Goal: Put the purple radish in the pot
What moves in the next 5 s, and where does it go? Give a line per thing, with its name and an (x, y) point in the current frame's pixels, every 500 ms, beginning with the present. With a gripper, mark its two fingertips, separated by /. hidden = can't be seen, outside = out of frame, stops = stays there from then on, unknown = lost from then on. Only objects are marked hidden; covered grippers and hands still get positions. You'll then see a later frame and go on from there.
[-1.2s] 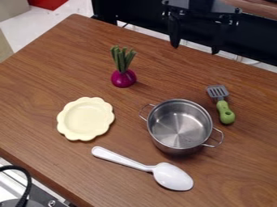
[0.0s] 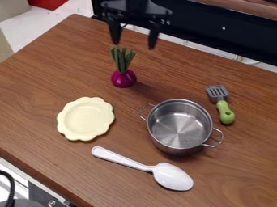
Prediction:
purple radish with green leaves: (123, 69) (123, 69) (123, 69) (123, 69) (123, 68) (123, 65) (129, 58) (134, 51) (148, 69) (163, 92) (174, 107)
black robot gripper: (116, 45)/(151, 49) (108, 45)/(141, 48) (103, 49)/(135, 50) (109, 55)/(136, 56) (119, 59)/(136, 61) (123, 59)/(130, 60) (125, 47)/(132, 48) (127, 36)/(135, 37) (140, 57)/(148, 58) (156, 83)/(164, 85) (167, 99)/(175, 101)

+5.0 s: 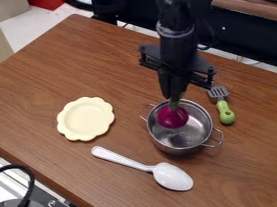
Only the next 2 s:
purple radish with green leaves: (174, 107) (175, 118) (176, 124) stops
black robot gripper: (167, 99)/(175, 101) (168, 102)/(182, 106) (164, 96)/(189, 104) (158, 82)/(195, 93) (159, 64)/(197, 70)

